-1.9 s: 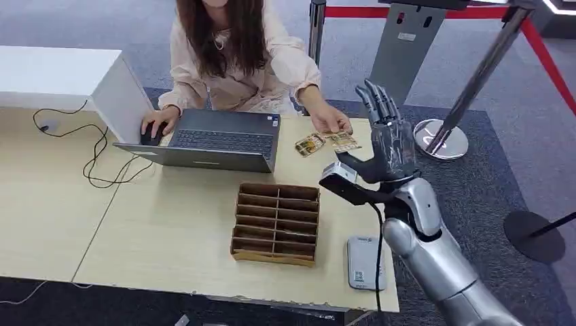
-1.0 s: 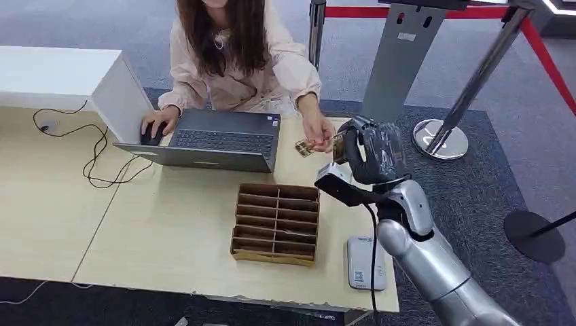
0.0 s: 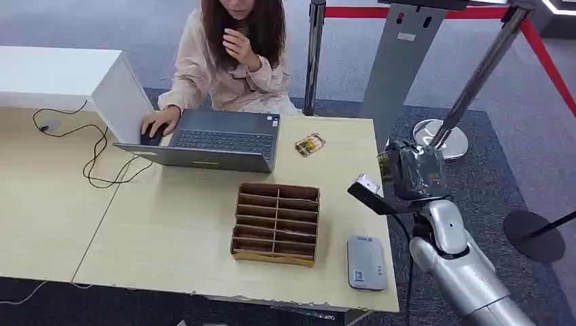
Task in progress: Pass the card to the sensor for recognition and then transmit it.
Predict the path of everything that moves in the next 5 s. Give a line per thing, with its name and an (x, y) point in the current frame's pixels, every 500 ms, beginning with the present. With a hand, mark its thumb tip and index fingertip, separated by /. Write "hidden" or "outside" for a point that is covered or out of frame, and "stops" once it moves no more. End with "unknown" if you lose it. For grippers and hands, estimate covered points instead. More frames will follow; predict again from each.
yellow patterned card: (389, 166) (401, 183) (406, 197) (393, 207) (371, 213) (369, 217) (367, 221) (366, 221) (368, 180) (348, 128) (324, 110)
robot hand: (390, 164)/(390, 149) (402, 181)/(403, 166) (408, 196)/(410, 181) (397, 206)/(397, 191) (373, 213)/(371, 198) (372, 216)/(369, 201) (370, 219)/(366, 205) (369, 219)/(365, 205) (371, 180)/(368, 164) (352, 128)/(348, 111) (328, 110)/(324, 95)
human hand on the right: (229, 41)/(224, 30) (237, 26)/(233, 16) (233, 47)/(230, 43) (223, 96)/(219, 100) (229, 107)/(226, 112) (229, 107)/(226, 112) (229, 107)/(226, 112) (229, 107)/(226, 112) (241, 89)/(238, 94) (296, 89)/(299, 94) (317, 101)/(324, 107)

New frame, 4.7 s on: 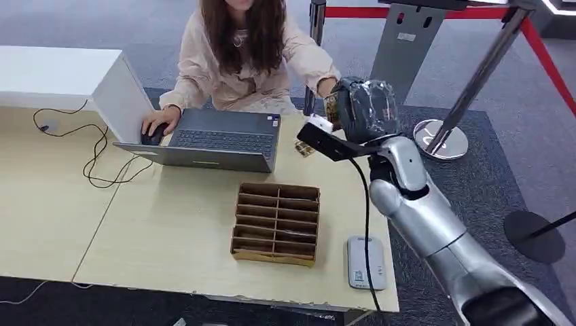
yellow patterned card: (335, 108) (317, 112) (311, 117) (312, 124) (314, 131) (316, 139) stops
robot hand: (338, 108)/(335, 92) (321, 112)/(316, 97) (313, 123)/(312, 81) (327, 141)/(342, 89) (346, 160)/(378, 104) (366, 178)/(415, 119) (357, 187)/(397, 125) (335, 193)/(360, 130) (322, 202)/(336, 142) (315, 197)/(316, 165) (308, 198)/(304, 166)
human hand on the right: (328, 97)/(334, 103) (310, 104)/(317, 110) (315, 118)/(323, 124) (312, 128)/(320, 134) (305, 137)/(313, 142) (298, 146)/(306, 151) (298, 144)/(307, 149) (259, 38)/(257, 30) (251, 9)/(246, 0) (252, 10)/(245, 2) (261, 8)/(257, 1)

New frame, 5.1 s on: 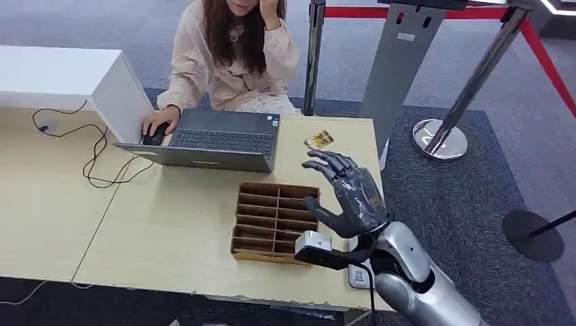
robot hand: (307, 199)/(302, 165) (303, 198)/(298, 171) (299, 197)/(294, 176) (295, 199)/(290, 179) (291, 201)/(286, 181) (290, 202)/(283, 181) (289, 203)/(281, 182) (287, 206)/(279, 183) (285, 208)/(279, 185) (279, 207)/(270, 183) (279, 202)/(270, 179)
human hand on the right: (263, 7)/(260, 0) (261, 5)/(259, 0) (259, 4)/(256, 0) (248, 21)/(246, 12) (239, 48)/(238, 35) (240, 73)/(238, 67) (242, 98)/(238, 99) (242, 108)/(238, 112) (242, 108)/(238, 112) (249, 42)/(235, 38) (248, 24)/(229, 17)

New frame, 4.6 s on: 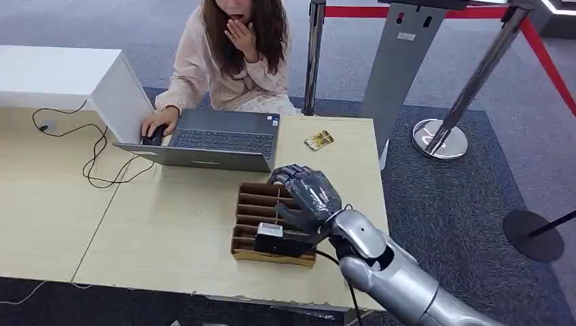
robot hand: (278, 206)/(268, 182) (279, 201)/(270, 178) (281, 196)/(271, 175) (283, 195)/(273, 171) (286, 196)/(276, 169) (284, 200)/(274, 173) (277, 207)/(268, 181) (275, 209)/(269, 184) (274, 209)/(268, 185) (274, 206)/(267, 184) (274, 204)/(266, 183)
human hand on the right: (251, 25)/(235, 20) (247, 24)/(228, 16) (243, 22)/(221, 12) (245, 23)/(223, 16) (250, 24)/(229, 21) (253, 26)/(234, 23) (252, 27)/(233, 23) (253, 27)/(238, 23) (252, 27)/(246, 21) (254, 25)/(251, 19) (255, 24)/(254, 16)

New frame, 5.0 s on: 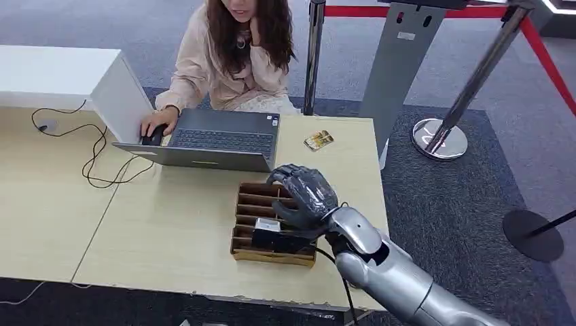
robot hand: (274, 204)/(266, 183) (275, 204)/(267, 182) (277, 204)/(269, 182) (281, 204)/(273, 182) (284, 204)/(277, 182) (288, 207)/(281, 184) (292, 208)/(285, 186) (296, 206)/(290, 186) (298, 204)/(294, 186) (299, 201)/(297, 187) (280, 201)/(277, 189)
human hand on the right: (255, 24)/(254, 16) (258, 25)/(256, 16) (260, 33)/(258, 25) (257, 69)/(256, 69) (254, 106)/(254, 113) (254, 105)/(252, 112) outside outside outside outside (288, 45)/(285, 39)

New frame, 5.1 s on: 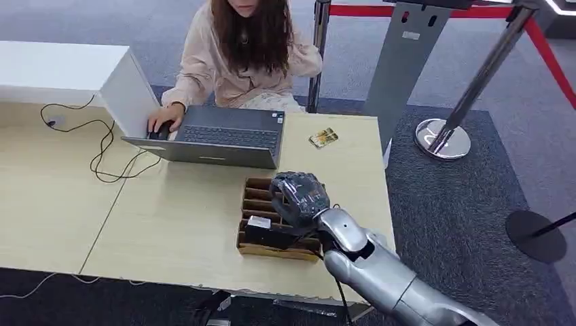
robot hand: (275, 201)/(272, 190) (269, 204)/(266, 192) (260, 202)/(257, 190) (254, 202)/(249, 188) (252, 205)/(244, 184) (256, 207)/(244, 170) (264, 206)/(249, 162) (269, 202)/(253, 158) (273, 198)/(258, 154) (278, 195)/(265, 157) (285, 190)/(275, 162)
human hand on the right: (288, 45)/(285, 39) (273, 104)/(270, 111) (272, 104)/(269, 111) (273, 105)/(270, 111) (274, 106)/(272, 111) (275, 106)/(274, 112) (273, 106)/(272, 112) stops

